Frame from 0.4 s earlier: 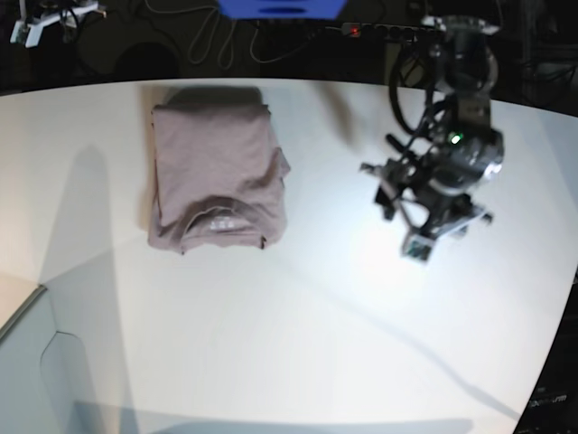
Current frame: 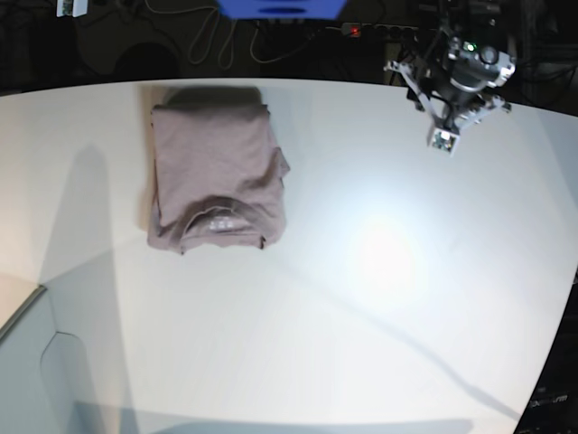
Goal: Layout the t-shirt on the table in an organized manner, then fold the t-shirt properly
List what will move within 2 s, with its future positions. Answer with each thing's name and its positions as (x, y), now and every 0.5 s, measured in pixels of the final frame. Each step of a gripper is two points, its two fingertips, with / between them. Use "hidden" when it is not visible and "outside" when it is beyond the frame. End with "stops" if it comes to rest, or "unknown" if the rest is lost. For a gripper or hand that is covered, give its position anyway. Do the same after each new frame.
robot's left gripper: (443, 115)/(422, 107) (384, 30)/(384, 30) (375, 16)/(375, 16) (371, 28)/(371, 28) (370, 19)/(369, 19)
robot's right gripper: (128, 2)/(106, 1) outside (186, 5)/(185, 5) (197, 2)/(196, 2) outside

